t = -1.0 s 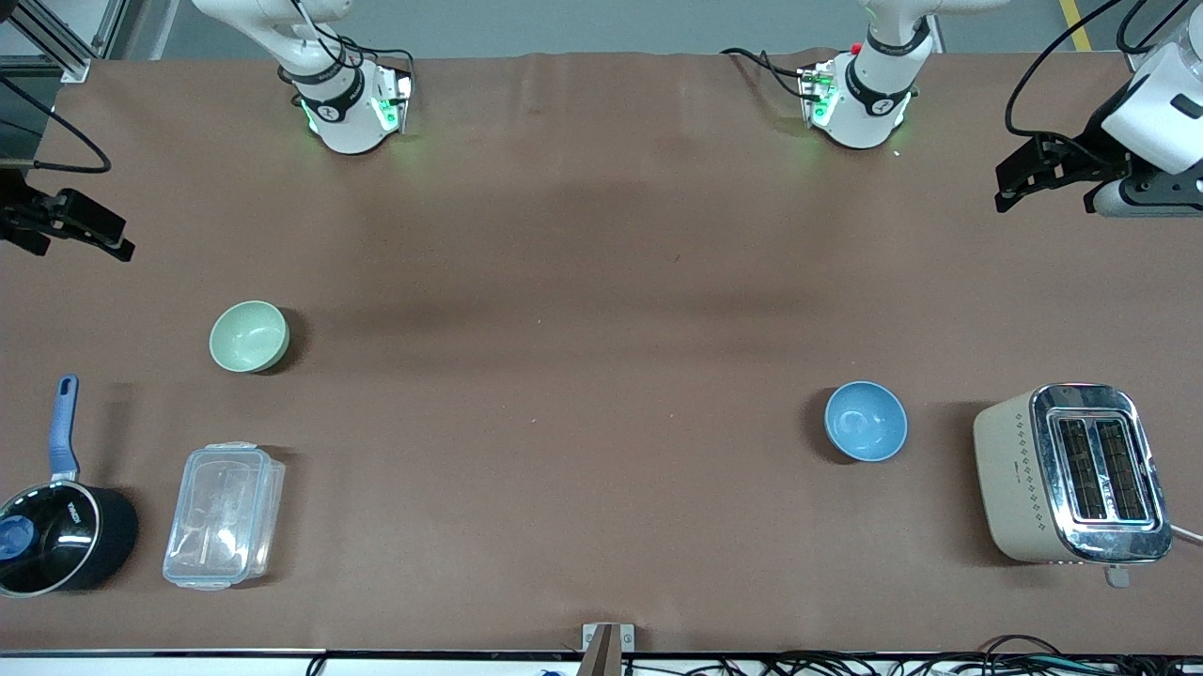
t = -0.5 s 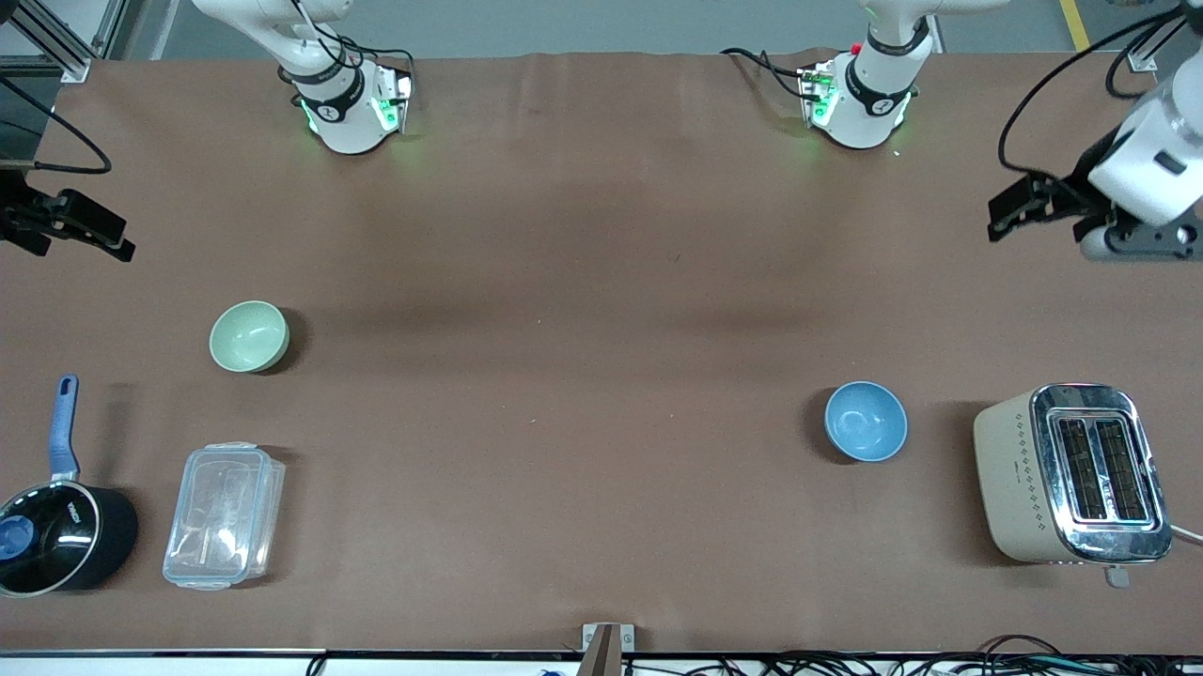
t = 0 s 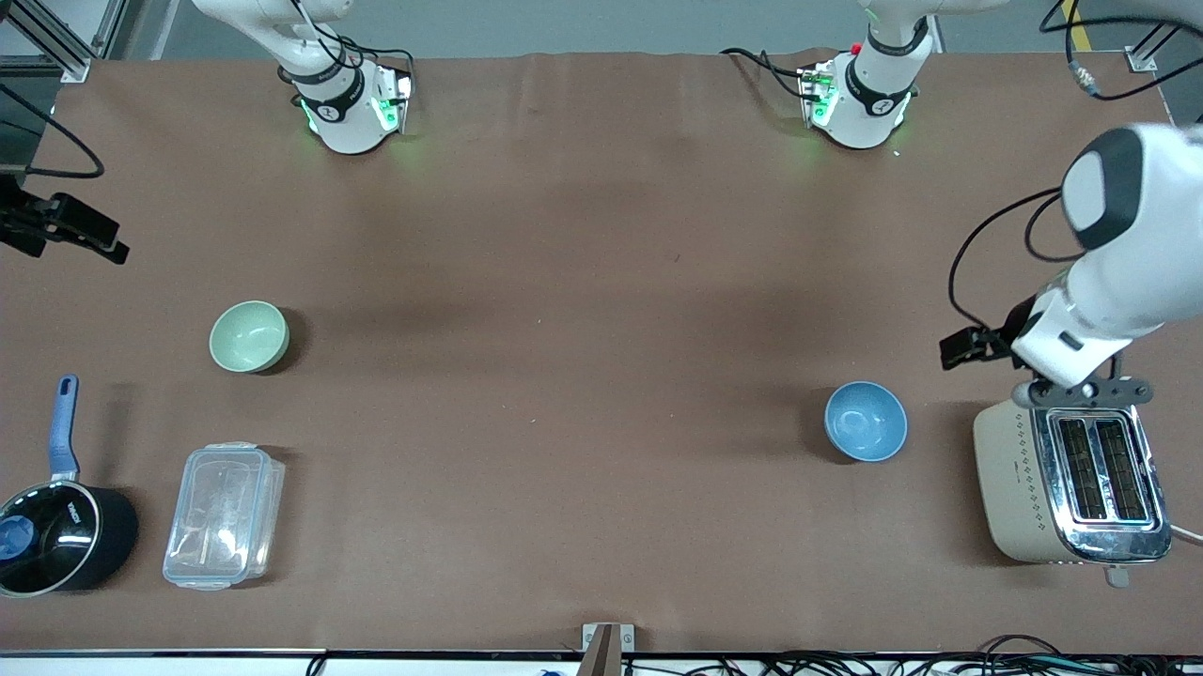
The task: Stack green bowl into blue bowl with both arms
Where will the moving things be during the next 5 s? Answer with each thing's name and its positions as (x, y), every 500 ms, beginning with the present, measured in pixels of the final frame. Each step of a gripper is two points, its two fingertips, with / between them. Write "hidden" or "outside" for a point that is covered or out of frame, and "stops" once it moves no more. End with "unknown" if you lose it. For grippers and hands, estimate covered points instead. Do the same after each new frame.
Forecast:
green bowl: (248, 336) (248, 336) (248, 336) (248, 336) (246, 337) (244, 338) (230, 332) (292, 327) (425, 315) (506, 320) (553, 330)
blue bowl: (865, 421) (865, 421) (866, 421) (837, 410) (743, 378) (648, 345) (584, 330) (564, 325) stops
robot's left gripper: (947, 362)/(1013, 361) (908, 406)/(962, 404) (892, 420)/(926, 418) (898, 422)/(901, 422) (826, 407)/(829, 407) (687, 346)/(690, 346) (604, 318)/(607, 318) (590, 332)/(607, 331) (707, 372)/(768, 359) (931, 330)/(1009, 322) (980, 265)/(1062, 264)
robot's right gripper: (45, 250)/(121, 256) (56, 292)/(113, 296) (137, 318)/(180, 324) (185, 332)/(218, 334) (212, 341)/(234, 341) (225, 339)/(227, 339) (197, 337)/(198, 337) (255, 325)/(257, 326) (387, 314)/(389, 314) (491, 322)/(493, 323) (525, 324)/(528, 325)

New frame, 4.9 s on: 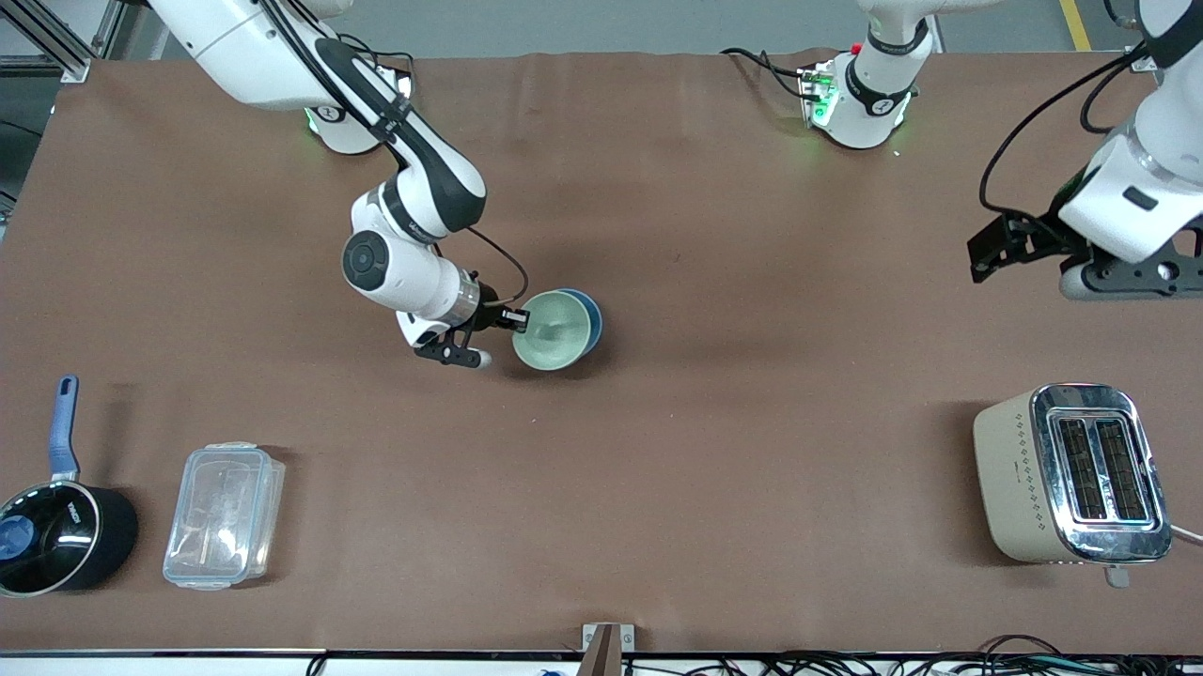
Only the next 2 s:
robot's left gripper: (976, 276)/(1059, 274) (1004, 228)/(1086, 228) (993, 227)/(1074, 228) stops
robot's right gripper: (522, 326)/(524, 327) (530, 316)/(533, 317) (519, 309)/(545, 312) (403, 298)/(457, 303) (179, 310)/(246, 314)

